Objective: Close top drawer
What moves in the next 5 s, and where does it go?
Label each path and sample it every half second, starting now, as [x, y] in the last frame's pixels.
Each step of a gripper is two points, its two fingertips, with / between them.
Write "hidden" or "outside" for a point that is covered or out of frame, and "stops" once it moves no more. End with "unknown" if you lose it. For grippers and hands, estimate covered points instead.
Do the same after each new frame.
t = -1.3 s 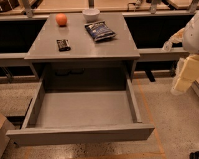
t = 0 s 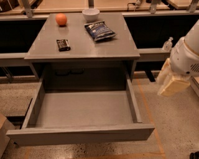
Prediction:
grey top drawer: [83, 107] [83, 107] [83, 107] [83, 107] [83, 107] [83, 104] [83, 102] [83, 102] [83, 102] [83, 97] [83, 93]
robot gripper: [160, 94]/[158, 81] [158, 105]/[157, 100] [156, 111]/[154, 108] [152, 117]/[151, 114] [148, 131]/[147, 129] [145, 137]/[144, 134] [142, 142]/[140, 140] [142, 143]/[141, 140] [139, 133]/[137, 130] [138, 128]/[136, 126] [133, 123]/[132, 121]

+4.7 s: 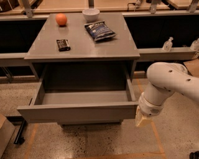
grey top drawer: [83, 95] [83, 92] [83, 89] [84, 87] [84, 84] [84, 84] [84, 83] [84, 81] [84, 78] stops
robot gripper: [138, 126]/[136, 124] [131, 121]/[130, 119] [126, 114]/[124, 112] [121, 106]/[120, 104] [117, 98]/[115, 96] [116, 92]/[114, 90] [115, 90]/[114, 88] [114, 87]/[113, 86] [113, 84]/[112, 82] stops

